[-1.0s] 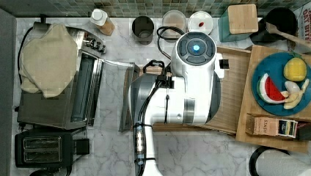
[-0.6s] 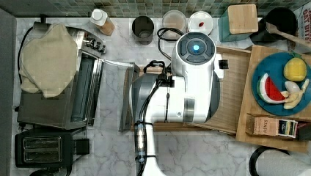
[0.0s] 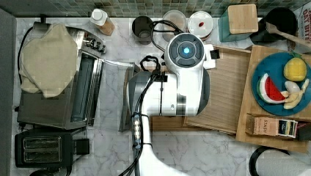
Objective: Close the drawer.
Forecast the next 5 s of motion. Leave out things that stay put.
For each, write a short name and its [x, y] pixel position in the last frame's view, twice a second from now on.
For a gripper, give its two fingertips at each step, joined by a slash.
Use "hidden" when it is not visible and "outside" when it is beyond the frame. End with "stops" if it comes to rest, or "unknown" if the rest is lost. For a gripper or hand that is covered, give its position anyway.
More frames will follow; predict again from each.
wooden drawer: [220, 88] [220, 88] [220, 88] [221, 89] [223, 89] [236, 91] [256, 95] [265, 96] stops
gripper: [180, 70]/[177, 67] [174, 69]/[170, 67] [170, 75]/[166, 73] [175, 79]/[172, 77] [182, 81]/[177, 80] [194, 82]/[189, 82] [225, 89]/[221, 89] [232, 91]/[228, 90] stops

